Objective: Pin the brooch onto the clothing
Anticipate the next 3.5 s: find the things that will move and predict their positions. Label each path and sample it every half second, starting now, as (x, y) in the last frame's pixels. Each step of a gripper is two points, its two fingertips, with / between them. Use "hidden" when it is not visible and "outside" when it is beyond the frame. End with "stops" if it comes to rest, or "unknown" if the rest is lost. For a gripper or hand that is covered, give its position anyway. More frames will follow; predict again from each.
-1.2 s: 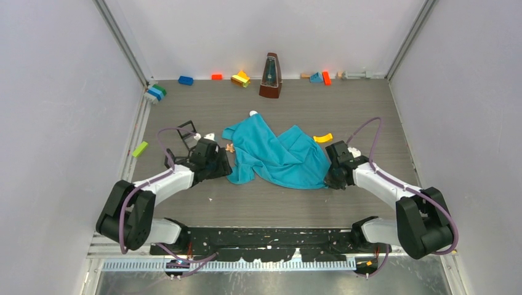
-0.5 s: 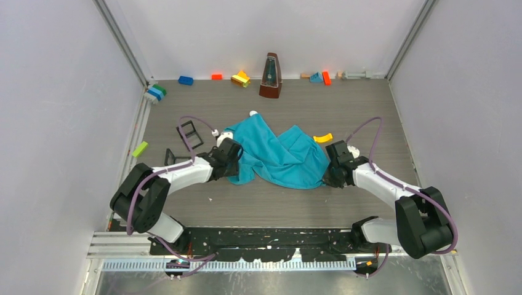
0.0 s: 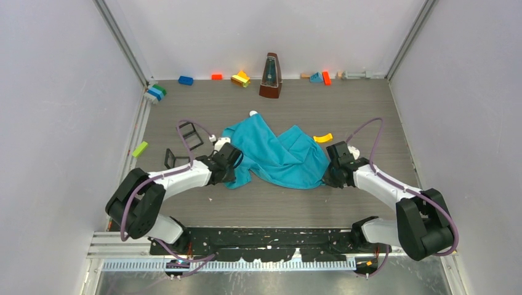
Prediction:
teal T-shirt: (276, 156) (273, 145) (270, 134) (272, 126) (277, 106) (278, 112) (277, 137) (276, 156)
small yellow block: (323, 138) (332, 148) (341, 159) (347, 166) stops
robot's left gripper: (225, 177)/(229, 177) (222, 180)/(222, 180) (199, 101)/(200, 100) (177, 71)/(178, 71) (200, 73)/(201, 73) (190, 40)/(191, 40) (202, 183)/(214, 181) (191, 186)/(213, 181)
robot's right gripper: (325, 182)/(326, 183) (327, 180)/(328, 181) (358, 107)/(359, 107) (417, 84)/(418, 84) (355, 78)/(355, 78) (388, 50)/(389, 50) (363, 162)/(372, 171) (357, 171)/(372, 187)

